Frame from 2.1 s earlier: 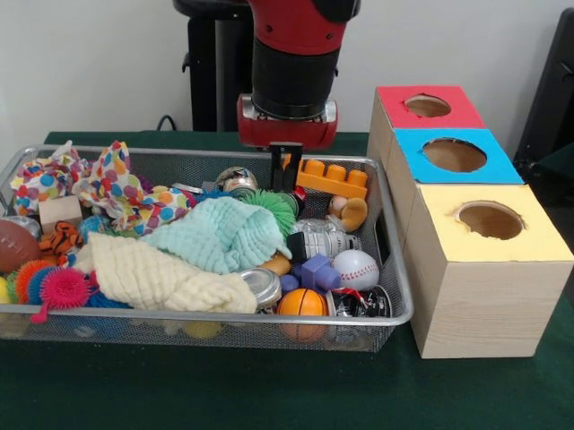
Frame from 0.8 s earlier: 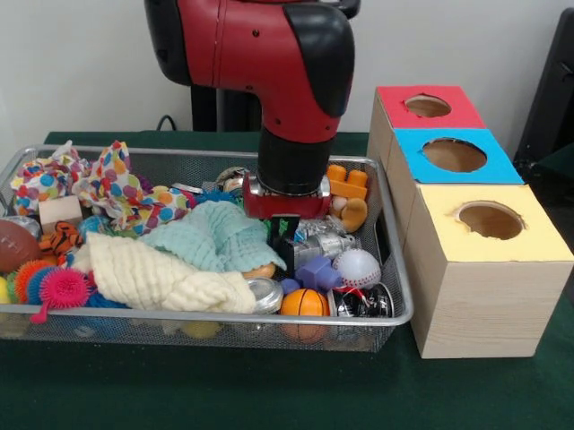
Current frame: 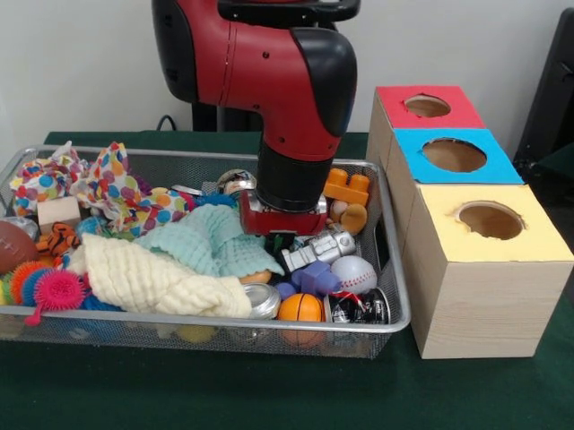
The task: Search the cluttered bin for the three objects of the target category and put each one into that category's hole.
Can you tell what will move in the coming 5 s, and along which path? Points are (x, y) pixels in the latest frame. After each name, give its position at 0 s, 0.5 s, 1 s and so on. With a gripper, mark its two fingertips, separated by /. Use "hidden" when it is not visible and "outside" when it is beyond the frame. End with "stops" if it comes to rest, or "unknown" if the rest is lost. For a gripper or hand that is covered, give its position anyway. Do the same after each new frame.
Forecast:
crushed clear plastic bottle: (314, 238) (315, 237) (317, 236) (317, 236) (317, 236) (317, 236) (317, 236) (316, 236) (315, 234) (317, 232) (295, 233)
green spiky ball: (268, 236) (269, 234) (269, 225) (268, 220) (268, 220) (268, 220) (268, 220) (267, 219) (267, 219) (267, 219) (256, 219)
silver toy robot: (317, 251) (317, 252) (316, 253) (316, 253) (316, 253) (316, 253) (316, 253) (314, 251) (312, 251) (312, 252) (296, 261)
gripper: (268, 272)/(268, 272) (268, 265)/(268, 265) (257, 209)/(257, 209) (255, 170)/(255, 170) (283, 181)/(283, 181) (313, 189)/(313, 189) (336, 204)/(336, 204) (333, 235)/(333, 235) (339, 241)/(339, 241) (349, 245)/(349, 245) (314, 251)/(314, 251)

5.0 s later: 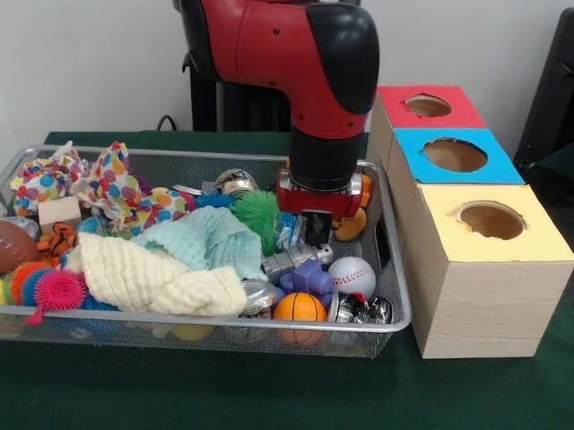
gripper: (314, 251)/(314, 251) (273, 245)/(273, 245) (252, 228)/(252, 228) (250, 186)/(250, 186) (262, 165)/(262, 165) (275, 169)/(275, 169) (291, 183)/(291, 183) (295, 189)/(295, 189) (310, 191)/(279, 190) (309, 192)/(278, 191) (308, 205)/(278, 204)

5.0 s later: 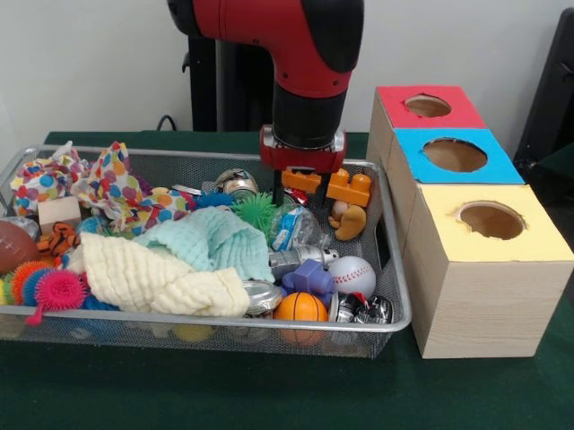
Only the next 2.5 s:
gripper: (308, 205)/(278, 204) (307, 219)/(278, 217) (307, 222)/(278, 222) (309, 219)/(280, 218) (319, 206)/(287, 204) (328, 194)/(294, 189)

